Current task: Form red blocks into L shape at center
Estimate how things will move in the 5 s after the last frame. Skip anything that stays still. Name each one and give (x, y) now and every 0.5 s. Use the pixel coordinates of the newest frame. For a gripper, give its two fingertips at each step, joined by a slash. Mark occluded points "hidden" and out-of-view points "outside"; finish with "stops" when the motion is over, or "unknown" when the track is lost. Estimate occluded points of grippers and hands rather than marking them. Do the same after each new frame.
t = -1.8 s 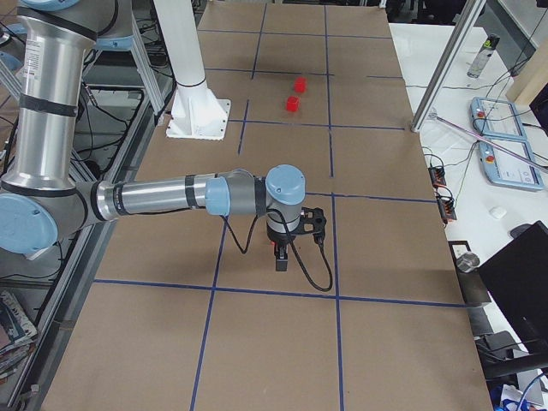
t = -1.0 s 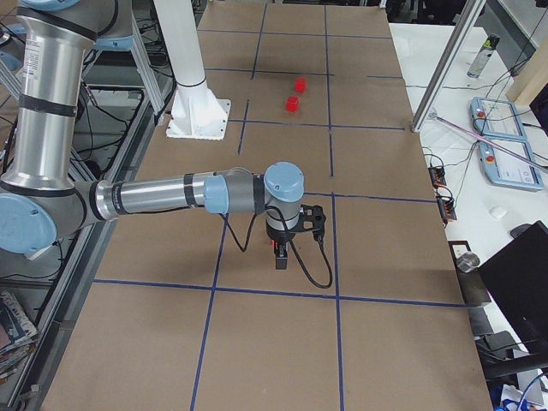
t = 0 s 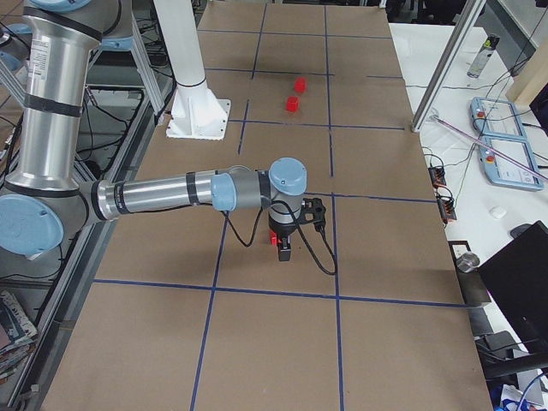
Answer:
red block: (275, 235) (275, 235) (275, 235) (275, 235) (275, 235) (277, 223) (283, 185) (285, 144) (286, 126) (286, 122) (287, 119)
robot's right gripper: (279, 231)/(281, 259) (282, 222)/(285, 248) (276, 216)/(280, 239) (273, 218)/(279, 240) (273, 220)/(279, 241) (274, 224)/(279, 240) (281, 199)/(286, 211) (284, 143)/(286, 154) (288, 116)/(288, 124) stops

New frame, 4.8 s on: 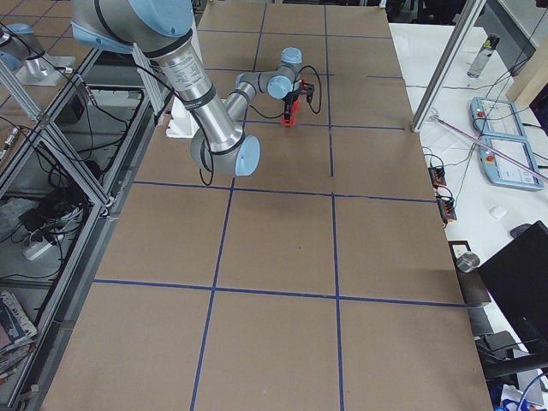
robot's left gripper: outside outside outside outside outside (306, 13)/(301, 18) (306, 44)/(300, 48) (297, 74)/(290, 80) (291, 86)/(287, 95) (289, 94)/(287, 105) (290, 97)/(287, 108)
robot's right gripper: (288, 115)/(287, 123) (287, 115)/(287, 123) (285, 116)/(285, 124) (284, 115)/(283, 124) (286, 107)/(285, 121) (287, 102)/(285, 118) (280, 108)/(278, 125) (276, 118)/(273, 135) (271, 125)/(268, 142) stops

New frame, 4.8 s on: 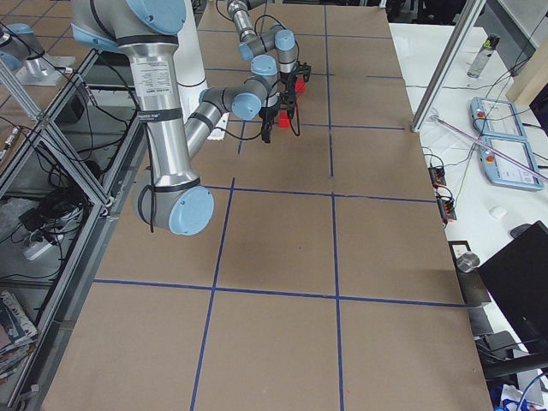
red block: (292, 104) (297, 106) (302, 109) (304, 112) (299, 117) (297, 119) stops
robot's left gripper: (290, 96)/(287, 107) (291, 98)/(287, 108) (295, 100)/(291, 107) (303, 108)/(302, 115) (298, 114)/(297, 121) (294, 116)/(293, 123) (293, 116)/(293, 123) (292, 117)/(292, 124) (292, 116)/(291, 124) (292, 113)/(291, 124) (300, 100)/(298, 111)

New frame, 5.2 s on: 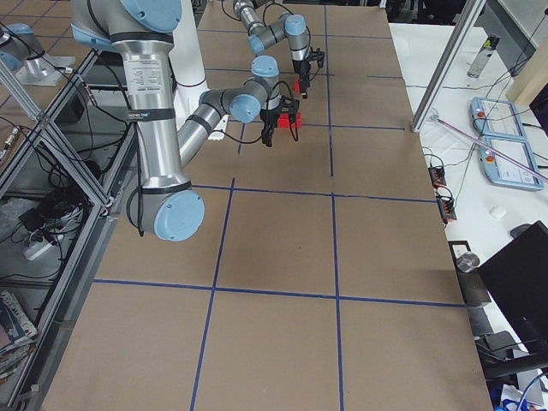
red block: (300, 85) (300, 85) (300, 85) (300, 85) (300, 85) (301, 85) (301, 86) (300, 87) (298, 90) (299, 99) (298, 104)
robot's left gripper: (304, 92)/(302, 103) (308, 76)/(305, 86) (305, 76)/(303, 86) (303, 75)/(300, 85) (300, 78)/(297, 88) (299, 80)/(296, 90) (298, 85)/(297, 91) (296, 86)/(301, 92) (293, 91)/(303, 93) (290, 102)/(301, 102) (290, 105)/(300, 106)

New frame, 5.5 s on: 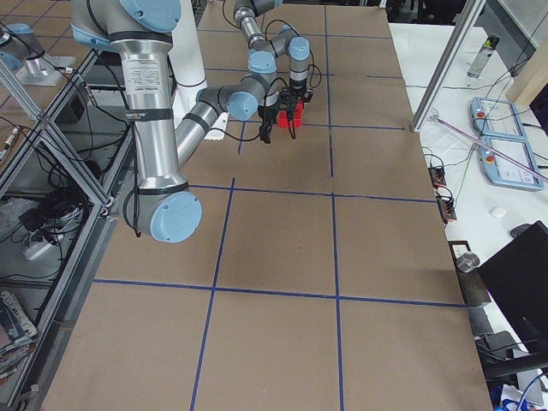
robot's left gripper: (289, 108)/(299, 109) (289, 110)/(300, 111) (288, 111)/(299, 112) (287, 112)/(298, 113) (287, 112)/(298, 113) (287, 112)/(298, 113) (287, 113)/(298, 114) (286, 114)/(297, 115) (283, 112)/(301, 114) (286, 103)/(305, 105) (284, 79)/(302, 83)

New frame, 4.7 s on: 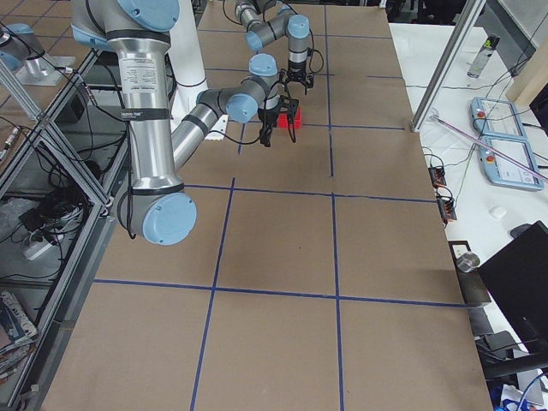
robot's left gripper: (285, 96)/(304, 98) (288, 71)/(305, 76) (299, 46)/(312, 54) (310, 21)/(316, 30) (319, 2)/(320, 12) outside outside outside outside outside outside
robot's right gripper: (273, 127)/(267, 145) (280, 132)/(274, 151) (287, 154)/(282, 176) (293, 189)/(291, 214) (286, 213)/(285, 241) (284, 224)/(283, 252) (288, 233)/(287, 262) (288, 233)/(287, 262) (288, 231)/(288, 260) (286, 238)/(284, 267) (285, 249)/(283, 279)

